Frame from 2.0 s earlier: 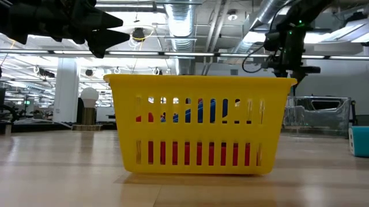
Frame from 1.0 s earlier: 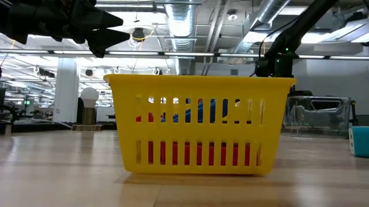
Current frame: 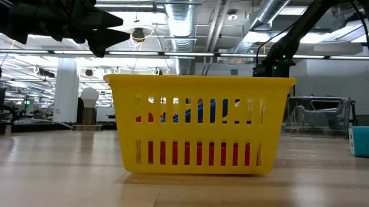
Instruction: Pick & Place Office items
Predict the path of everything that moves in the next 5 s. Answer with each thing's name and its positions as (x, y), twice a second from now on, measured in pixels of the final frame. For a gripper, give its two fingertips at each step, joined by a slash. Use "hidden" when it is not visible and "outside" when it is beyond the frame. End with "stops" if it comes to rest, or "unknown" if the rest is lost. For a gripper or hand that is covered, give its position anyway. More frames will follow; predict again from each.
robot's left gripper: (130, 36)/(123, 23) (130, 36)/(123, 23) (130, 36)/(123, 23) (130, 36)/(124, 22) (130, 33)/(124, 18) (125, 20)/(116, 2) (124, 15)/outside (123, 11)/outside (123, 9)/outside (121, 3)/outside (121, 2)/outside
robot's right gripper: (271, 122)/(281, 123) (267, 104)/(278, 105) (249, 47)/(255, 56) (316, 27)/(321, 44) outside outside outside outside outside outside outside

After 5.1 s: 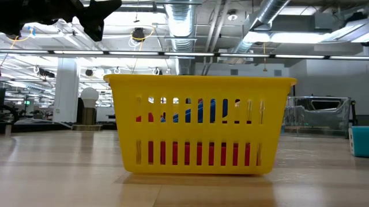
pink and white sharpener: hidden hidden hidden hidden hidden hidden (283, 66) (283, 70) (287, 76) (294, 92) (295, 109)
robot's left gripper: (121, 2)/outside (121, 2)/outside (120, 1)/outside (120, 1)/outside (120, 1)/outside (120, 1)/outside (121, 6)/outside (117, 23)/(103, 9) (100, 36)/(89, 24) (102, 31)/(91, 18) (112, 33)/(102, 21)
robot's right gripper: outside outside outside outside outside outside (287, 60)/(296, 61) (279, 70)/(288, 69) (280, 75)/(288, 74) (289, 89)/(299, 89) (290, 104)/(300, 104)

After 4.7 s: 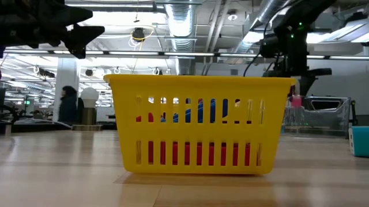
pink and white sharpener: (296, 101) (295, 114) (301, 126) (304, 130) stops
teal and white sharpener: (363, 141) (363, 141) (363, 141) (363, 141) (363, 141) (363, 141) (363, 141) (339, 129) (315, 117) (291, 105) (288, 121)
robot's left gripper: (105, 30)/(94, 17) (118, 36)/(109, 23) (124, 71)/(121, 64) (123, 104)/(126, 96) (126, 81)/(125, 74) (124, 59)/(121, 47) (122, 50)/(116, 35) (124, 48)/(118, 32) stops
robot's right gripper: (289, 100)/(299, 100) (287, 103)/(298, 104) (276, 99)/(288, 101) (259, 66)/(269, 73) (286, 62)/(295, 74) outside outside (306, 119)/(309, 117) (273, 85)/(281, 85) (286, 106)/(295, 105) (282, 120)/(291, 119)

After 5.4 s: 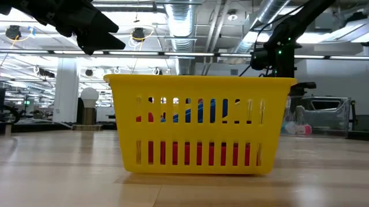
robot's left gripper: (125, 46)/(118, 31) (125, 46)/(118, 31) (128, 38)/(122, 20) (128, 36)/(121, 17) (125, 32)/(116, 12) (122, 28)/(110, 6) stops
robot's right gripper: (277, 113)/(290, 112) (257, 83)/(269, 87) (243, 68)/(255, 75) (231, 83)/(241, 85) (218, 101)/(231, 104) (228, 114)/(242, 114) (232, 127)/(246, 127) (231, 129)/(245, 130) (231, 129)/(245, 130) (233, 129)/(244, 129) (225, 104)/(236, 106)

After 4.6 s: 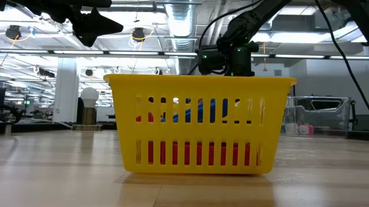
red mini stapler: hidden hidden (270, 64) (290, 78) (300, 108) (311, 120) (313, 128) (311, 130) stops
robot's left gripper: (122, 28)/(111, 5) (123, 27)/(111, 4) (122, 25)/(111, 2) (122, 29)/(111, 5) (127, 37)/(119, 17) (127, 37)/(119, 17) (127, 37)/(119, 17) (127, 37)/(119, 17) (125, 46)/(118, 29) (127, 43)/(121, 23) (124, 47)/(114, 25)
robot's right gripper: (234, 129)/(244, 129) (223, 95)/(234, 98) (265, 59)/(276, 60) (283, 75)/(294, 73) (291, 106)/(303, 105) (305, 118)/(318, 116) (302, 121)/(317, 120) (280, 103)/(294, 105) (238, 56)/(248, 69) (194, 76)/(207, 84) (184, 119)/(204, 121)

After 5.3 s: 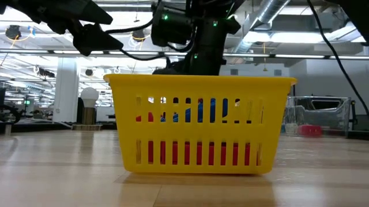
red mini stapler: hidden hidden hidden hidden (275, 79) (314, 99) (312, 110) (307, 118) (307, 120) stops
robot's left gripper: (123, 46)/(113, 23) (124, 43)/(112, 17) (124, 43)/(112, 17) (124, 42)/(112, 16) (123, 41)/(110, 15) (123, 42)/(109, 16) (123, 42)/(109, 16) (123, 43)/(110, 17) (123, 42)/(110, 17) (123, 43)/(110, 17) (116, 80)/(118, 67)
robot's right gripper: (182, 131)/(202, 132) (191, 135)/(207, 133) (195, 134)/(208, 131) (221, 85)/(232, 82) (274, 79)/(286, 76) (310, 99)/(326, 98) (311, 111)/(326, 110) (304, 121)/(319, 120) (301, 119)/(318, 119) (289, 100)/(306, 103) (262, 50)/(273, 64)

